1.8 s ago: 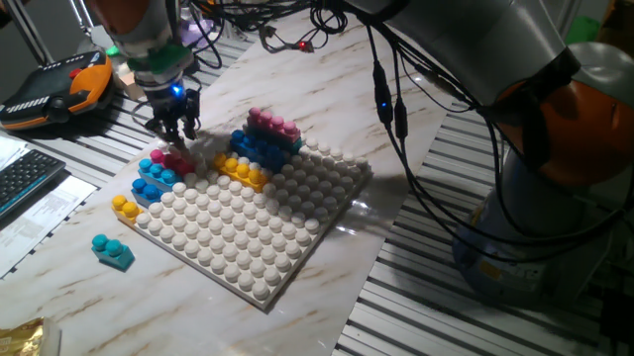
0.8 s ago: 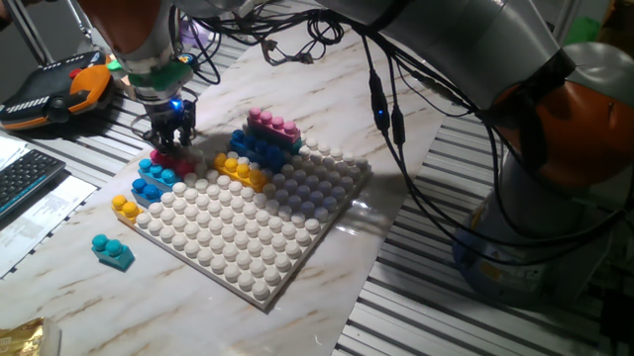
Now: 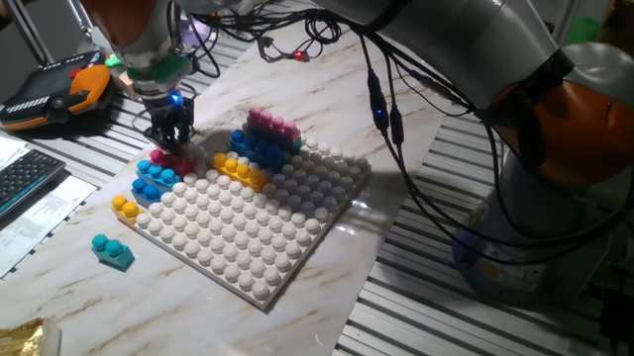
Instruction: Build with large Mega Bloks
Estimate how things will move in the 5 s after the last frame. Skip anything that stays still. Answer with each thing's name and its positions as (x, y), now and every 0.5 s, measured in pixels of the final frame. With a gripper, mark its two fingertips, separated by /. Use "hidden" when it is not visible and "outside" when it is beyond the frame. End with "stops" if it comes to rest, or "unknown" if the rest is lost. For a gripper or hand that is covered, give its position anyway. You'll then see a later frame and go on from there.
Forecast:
white long block: (183, 157) (186, 149) (190, 145) (195, 140) (197, 138) (197, 138) (207, 130) (232, 124) (245, 129) (252, 136) (255, 139)
gripper: (178, 153)/(184, 147) (179, 144)/(185, 138) (186, 138)/(193, 131) (193, 137)/(200, 130) (192, 138)/(199, 131) (192, 137)/(200, 131) (198, 131)/(206, 125) (226, 120)/(233, 113) (238, 128)/(245, 121) (243, 134)/(251, 127) (246, 137)/(253, 130)

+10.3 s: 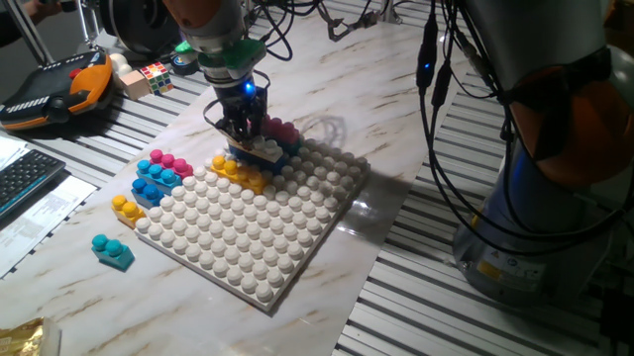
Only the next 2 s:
gripper: (249, 145)/(256, 138) (242, 144)/(249, 138) (236, 141)/(244, 133) (231, 138)/(242, 127) (226, 124)/(231, 119)

